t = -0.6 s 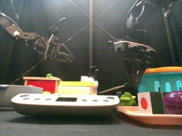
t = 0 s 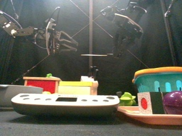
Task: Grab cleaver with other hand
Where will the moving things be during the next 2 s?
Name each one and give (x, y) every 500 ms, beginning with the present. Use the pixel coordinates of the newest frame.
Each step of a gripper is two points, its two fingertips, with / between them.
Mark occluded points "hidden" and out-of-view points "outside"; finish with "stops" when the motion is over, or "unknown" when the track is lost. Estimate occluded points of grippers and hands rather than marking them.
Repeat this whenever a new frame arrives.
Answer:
toy cleaver with black handle: (99, 55) (93, 51) (94, 47) (91, 48) (88, 48)
left gripper: (78, 44)/(77, 50) (76, 37)/(77, 45) (74, 42)/(75, 49) (77, 42)/(78, 50) (78, 44)/(79, 49)
right gripper: (115, 57)/(118, 58) (109, 55)/(112, 55) (110, 50)/(113, 51) (107, 51)/(110, 52) (104, 52)/(108, 52)

